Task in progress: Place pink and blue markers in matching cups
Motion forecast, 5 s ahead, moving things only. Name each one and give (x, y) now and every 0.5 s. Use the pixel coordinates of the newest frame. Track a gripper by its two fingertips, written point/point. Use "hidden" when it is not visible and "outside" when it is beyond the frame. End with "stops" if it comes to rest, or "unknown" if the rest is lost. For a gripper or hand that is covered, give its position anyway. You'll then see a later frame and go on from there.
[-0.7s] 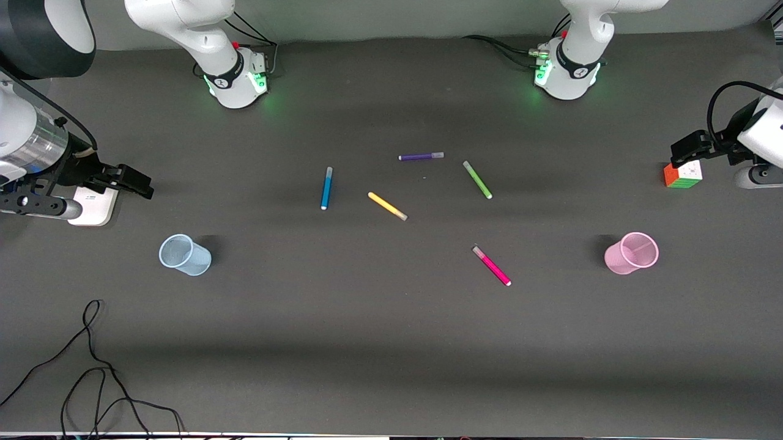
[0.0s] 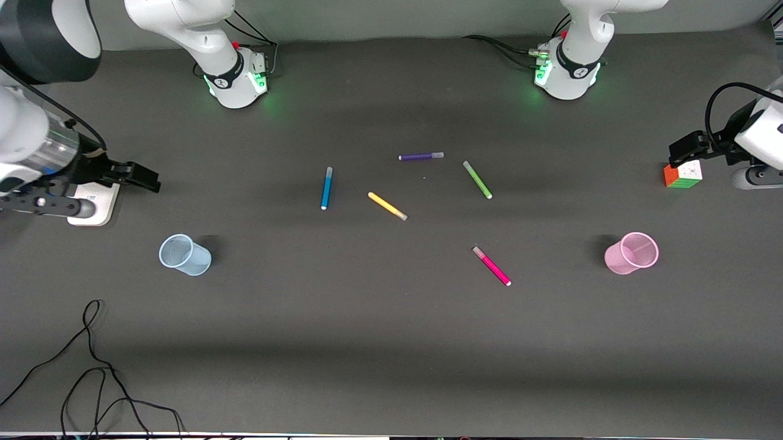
blue marker: (327, 188) (327, 188) (327, 188) (327, 188) (327, 188) (327, 188) (327, 192) (311, 209) (247, 239) (178, 263) (151, 269)
pink marker: (492, 266) (492, 266) (492, 266) (492, 266) (492, 266) (492, 266) (492, 266) (492, 266) (498, 264) (553, 246) (621, 225)
robot's left gripper: (674, 163)/(727, 160) (647, 172)/(696, 171) (624, 201)/(669, 201) (589, 229)/(629, 229) (530, 247)/(565, 239) (482, 260)/(510, 244) (467, 263)/(487, 250) (471, 261)/(487, 250) (478, 257)/(483, 254) (527, 237)/(533, 234) (628, 201)/(636, 199)
robot's right gripper: (114, 184)/(157, 188) (161, 191)/(201, 193) (229, 190)/(265, 190) (278, 193)/(310, 193) (299, 199)/(329, 200) (311, 201)/(336, 201) (321, 201)/(327, 201) (312, 221)/(318, 221) (231, 247)/(238, 249) (142, 279)/(148, 282) (133, 270)/(139, 273)

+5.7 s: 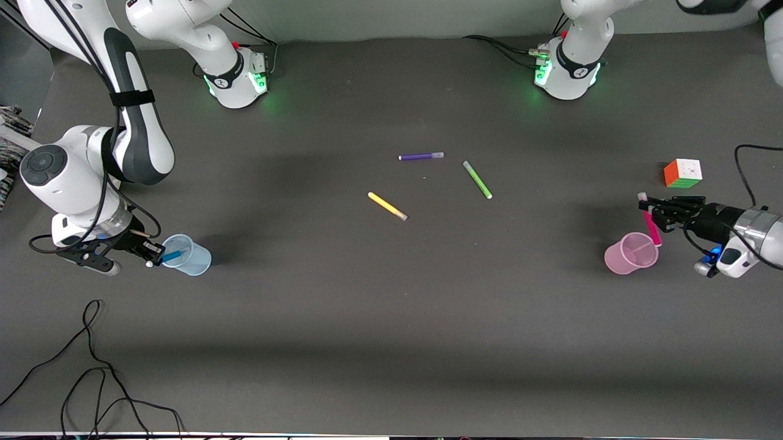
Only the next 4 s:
pink marker: (651, 220) (637, 227) (637, 235) (631, 245) stops
robot's left gripper: (642, 203)/(647, 200) (630, 212)/(634, 209) (632, 218)/(636, 215) (630, 230)/(649, 218) (648, 221)/(688, 213) (655, 163)/(705, 158) (661, 167)/(714, 163) (666, 175)/(720, 171) (661, 174)/(715, 171)
robot's right gripper: (153, 261)/(158, 263) (150, 259)/(161, 263) (138, 254)/(169, 264) (136, 246)/(168, 257) (106, 212)/(144, 222) (104, 193)/(144, 197) (110, 193)/(151, 196) (109, 185)/(150, 189) (95, 173)/(136, 176)

